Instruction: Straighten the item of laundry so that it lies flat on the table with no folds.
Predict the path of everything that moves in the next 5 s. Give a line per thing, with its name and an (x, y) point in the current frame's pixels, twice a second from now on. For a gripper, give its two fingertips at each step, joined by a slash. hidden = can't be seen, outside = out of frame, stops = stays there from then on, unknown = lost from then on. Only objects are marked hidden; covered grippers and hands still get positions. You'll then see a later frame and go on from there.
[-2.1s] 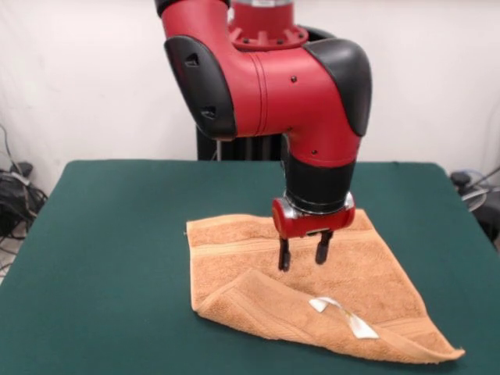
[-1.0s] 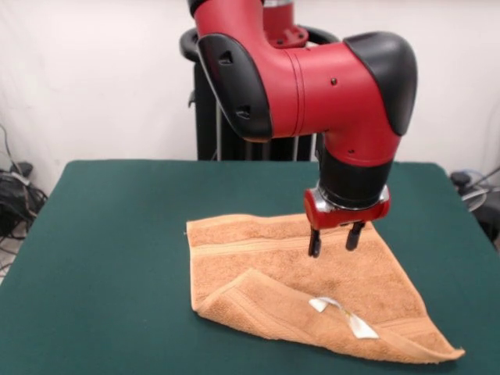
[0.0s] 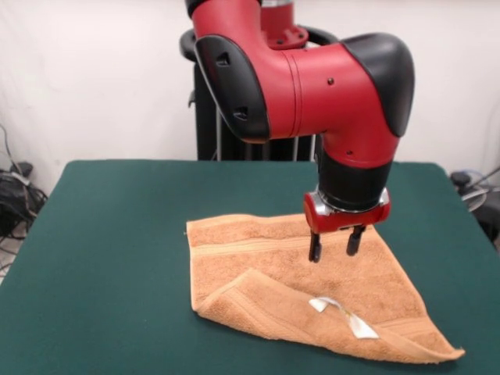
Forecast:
gripper: (350, 254)/(324, 260) (349, 255)/(324, 260) (349, 257)/(324, 262) (352, 264)/(326, 270) (352, 265)/(326, 271) (335, 274)/(309, 279) (303, 294)/(276, 298) (306, 297)/(279, 301) (306, 292)/(279, 296) (325, 275)/(297, 280) (333, 274)/(305, 279)

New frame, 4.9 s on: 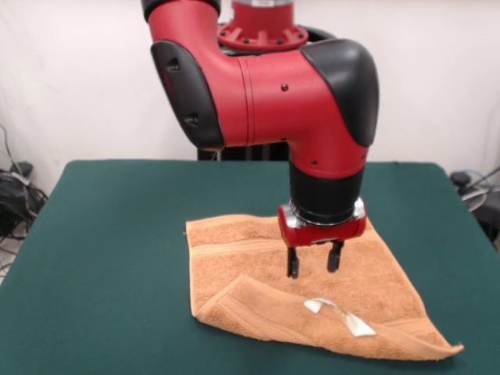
gripper: (330, 271)/(303, 276) (338, 284)/(311, 290) (340, 288)/(313, 294) (340, 287)/(314, 293) (338, 288)/(312, 294) (330, 291)/(304, 297) stops

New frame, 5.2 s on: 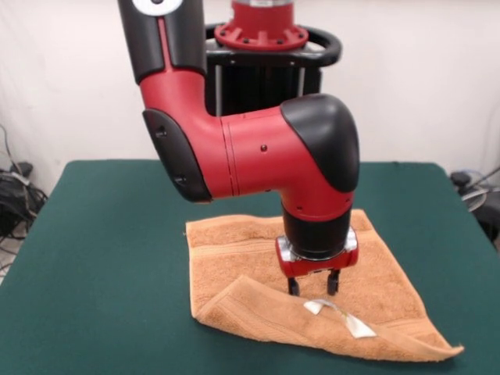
orange towel: (307, 282) (307, 282) (308, 283) (308, 284) (308, 284) (308, 284) (308, 285) (307, 288) (307, 288) (307, 288) (307, 293)
gripper: (332, 294)/(306, 300) (332, 295)/(306, 301) (333, 296)/(306, 302) (333, 297)/(307, 303) (333, 298)/(307, 304) (334, 298)/(307, 304) (331, 301)/(304, 307) (327, 310)/(298, 317) (327, 312)/(298, 319) (330, 312)/(300, 319) (338, 332)/(308, 338)

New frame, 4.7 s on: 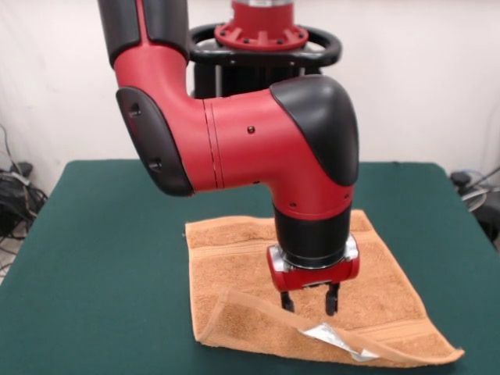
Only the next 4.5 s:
gripper: (331, 315)/(302, 321) (346, 343)/(315, 350) (354, 364)/(322, 372) (345, 322)/(312, 330) (348, 241)/(315, 247) (333, 191)/(303, 197) (333, 181)/(304, 186) (333, 181)/(304, 186) (334, 181)/(305, 186) (343, 186)/(314, 192)

